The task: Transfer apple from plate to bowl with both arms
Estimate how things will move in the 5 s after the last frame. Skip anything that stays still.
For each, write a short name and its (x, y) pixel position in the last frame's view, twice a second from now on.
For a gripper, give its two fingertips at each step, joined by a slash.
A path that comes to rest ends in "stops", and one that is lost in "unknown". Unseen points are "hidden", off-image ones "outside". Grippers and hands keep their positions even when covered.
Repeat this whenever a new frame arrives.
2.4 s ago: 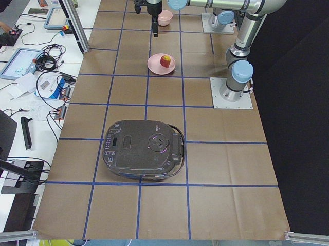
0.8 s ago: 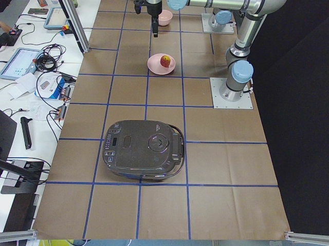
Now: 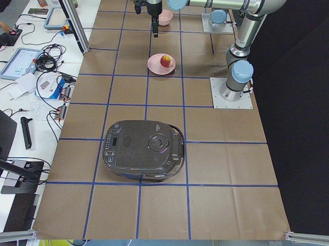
red-yellow apple: (166, 61) (166, 61) (166, 61) (166, 61) (166, 61) (166, 61) (165, 61) (165, 61) (165, 57) (165, 54) (164, 49)
pink bowl: (164, 18) hidden hidden hidden (159, 29) (160, 31) (161, 35) stops
right gripper: (156, 37)/(155, 33) (157, 40)/(157, 36) (159, 43)/(158, 39) (162, 48)/(161, 44) (163, 56)/(161, 52) (162, 61)/(159, 57) (160, 63)/(157, 59) (159, 64)/(156, 59) (160, 60)/(157, 56) (160, 57)/(157, 52) (161, 52)/(158, 48)
left gripper: outside outside outside (160, 15)/(160, 13) (158, 21)/(158, 19) (159, 26)/(159, 24) (159, 28)/(159, 26) (156, 22)/(155, 18) outside outside outside

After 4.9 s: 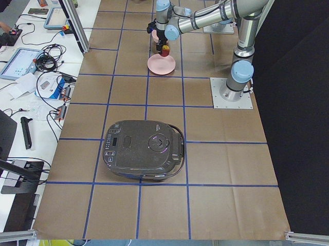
red-yellow apple: (164, 51) (163, 42) (161, 34) (160, 34) (160, 35) stops
right gripper: (161, 54)/(158, 50) (160, 46)/(158, 41) (158, 37)/(157, 32) (158, 38)/(158, 33) (158, 35)/(158, 31) (158, 32)/(157, 29) (156, 34)/(156, 30) (155, 35)/(155, 32) (155, 37)/(155, 33) (156, 38)/(156, 34) (157, 38)/(157, 34)

